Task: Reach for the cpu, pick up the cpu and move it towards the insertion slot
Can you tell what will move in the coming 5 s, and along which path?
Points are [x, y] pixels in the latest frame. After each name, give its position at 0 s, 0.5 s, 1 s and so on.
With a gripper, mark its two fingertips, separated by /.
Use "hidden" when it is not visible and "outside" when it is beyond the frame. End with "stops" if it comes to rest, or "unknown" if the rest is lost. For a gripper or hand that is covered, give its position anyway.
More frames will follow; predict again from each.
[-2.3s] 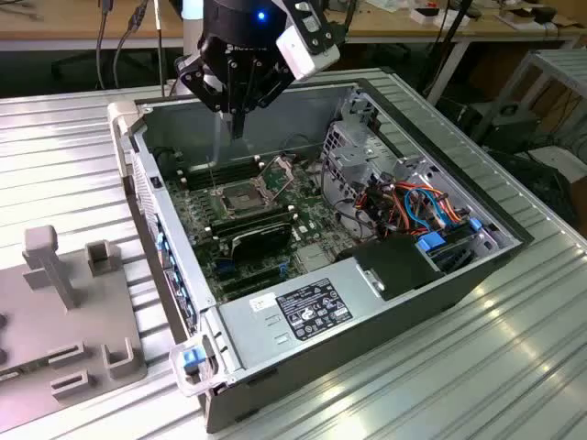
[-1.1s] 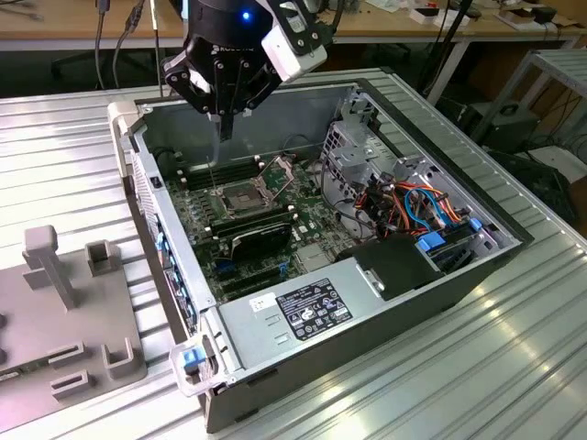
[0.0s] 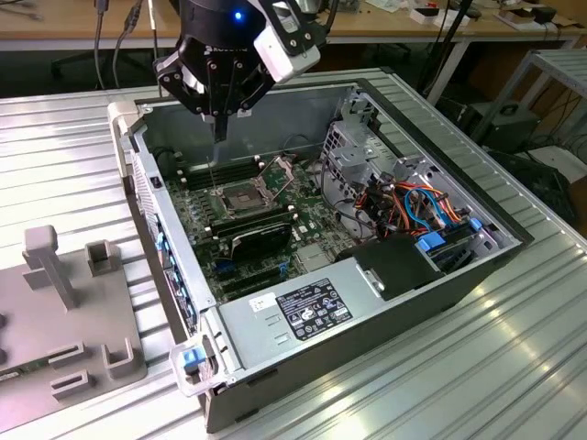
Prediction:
gripper: [219, 147]/[218, 147] [216, 148]/[215, 148] [213, 148]/[213, 148] [210, 149]/[209, 149] [207, 149]/[207, 150] [204, 150]/[204, 150] [201, 151]/[200, 151] [198, 151]/[198, 151] stops

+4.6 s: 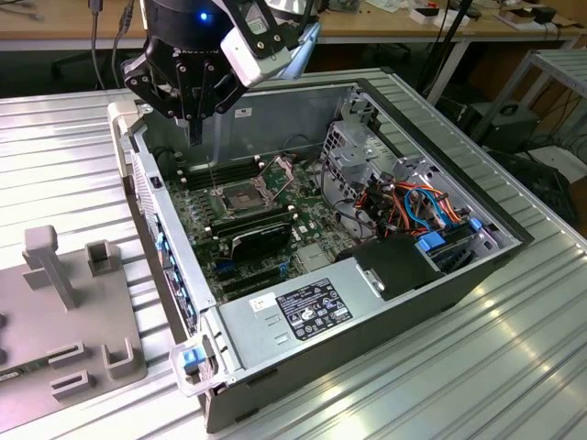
gripper: [195, 152]/[194, 152] [194, 152]/[193, 152] [190, 153]/[189, 153] [189, 153]/[189, 153] [188, 153]/[188, 153] [185, 154]/[184, 154] [182, 154]/[181, 155] [179, 155]/[179, 155] [177, 155]/[176, 156] stops

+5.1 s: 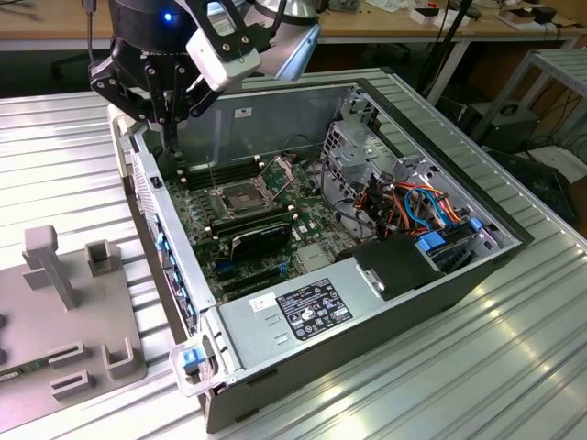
gripper: [172, 157]/[171, 157] [169, 157]/[169, 157] [165, 158]/[165, 158] [162, 159]/[161, 159] [158, 159]/[158, 159] [155, 160]/[154, 160] [151, 161]/[150, 161] [146, 162]/[146, 162] [143, 163]/[142, 163] [139, 163]/[138, 163] [135, 164]/[135, 164]

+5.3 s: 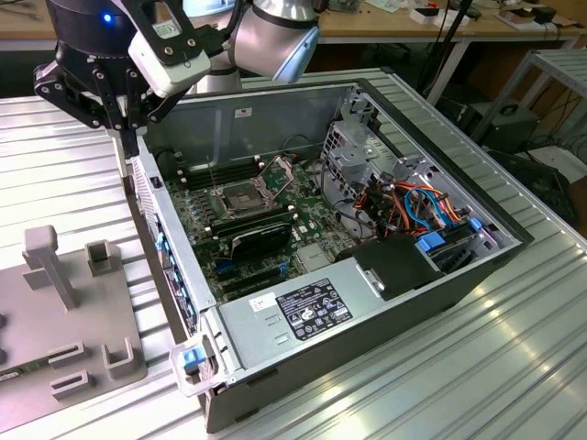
gripper: [133, 164]/[132, 165] [127, 166]/[126, 166] [120, 167]/[120, 167] [116, 168]/[115, 168] [112, 169]/[111, 169] [105, 170]/[104, 170] [99, 171]/[99, 171] [94, 172]/[93, 172] [88, 174]/[87, 174] [82, 175]/[81, 175] [76, 176]/[75, 176]

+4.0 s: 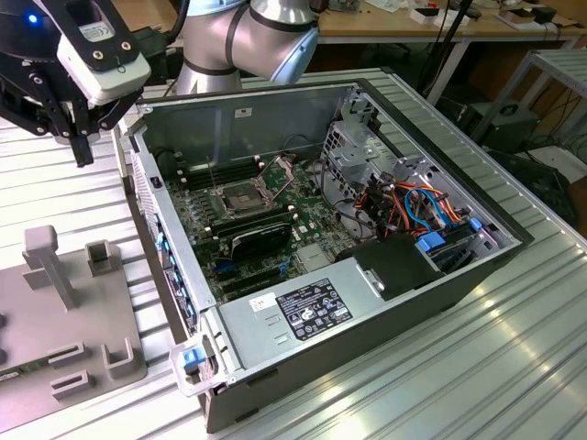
gripper: [88, 174]/[87, 174] [82, 175]/[81, 175] [76, 176]/[75, 176] [67, 178]/[66, 178] [61, 179]/[60, 179] [56, 180]/[55, 180] [49, 181]/[48, 181] [41, 183]/[41, 183] [33, 184]/[32, 184] [24, 186]/[23, 186] [10, 189]/[10, 189]

